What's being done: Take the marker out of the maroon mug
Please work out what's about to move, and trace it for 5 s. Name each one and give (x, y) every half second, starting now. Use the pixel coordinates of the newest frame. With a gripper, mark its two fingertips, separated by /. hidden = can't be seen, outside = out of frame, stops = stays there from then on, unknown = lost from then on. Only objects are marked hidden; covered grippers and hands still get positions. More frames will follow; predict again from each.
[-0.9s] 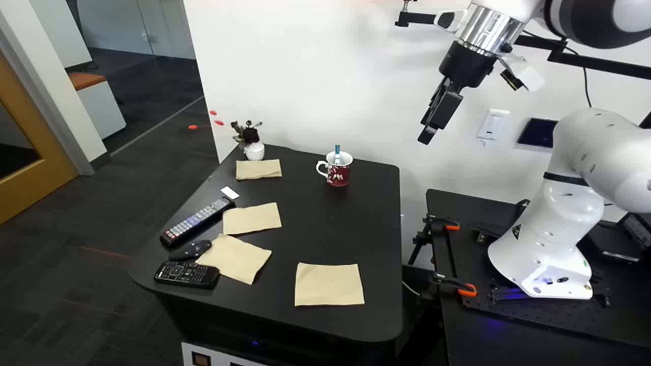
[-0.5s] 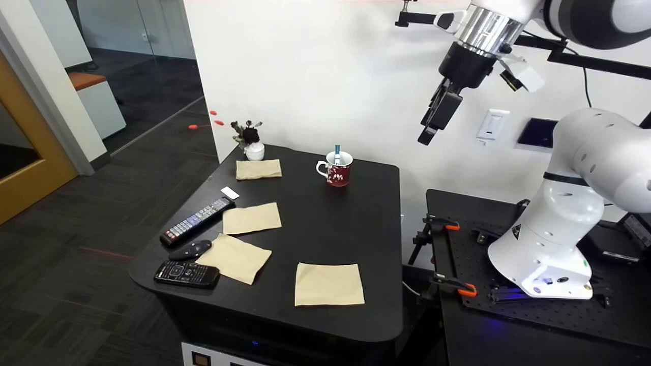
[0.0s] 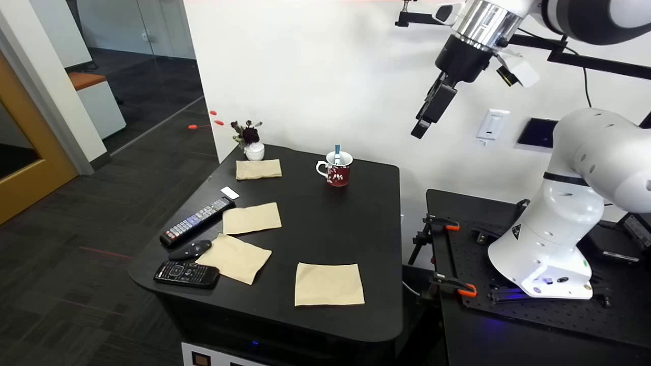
gripper: (418, 120)/(415, 135) (393, 113)/(377, 123) (378, 110)/(353, 115) (368, 111)/(340, 115) (360, 121)/(333, 123) (354, 128)/(329, 129) (351, 133)/(327, 134) (351, 139)/(328, 141) (353, 143)/(329, 145) (352, 145)/(330, 148) (346, 148)/(335, 149)

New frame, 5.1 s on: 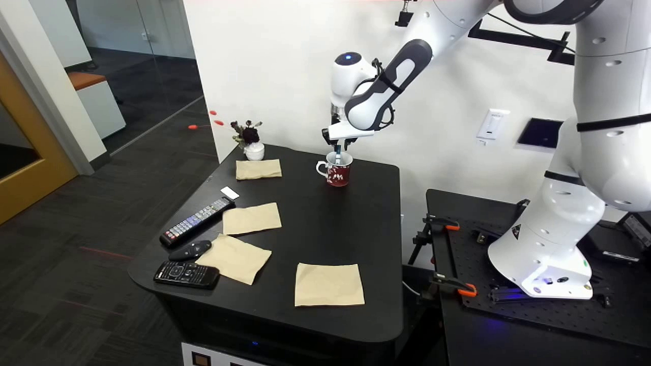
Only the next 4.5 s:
green and white marker: (338, 164) (335, 149) (333, 134) (328, 125) (327, 152) (329, 187) (342, 209) (350, 223) (346, 231) (339, 236)
gripper: (346, 148)/(335, 149) (341, 145)/(335, 145) (335, 122)/(330, 122) (332, 104)/(326, 104) (325, 122)/(319, 123) (324, 163)/(319, 166) (332, 188)/(327, 191) (339, 204)/(335, 208) (337, 209)/(334, 213) (338, 202)/(326, 216)

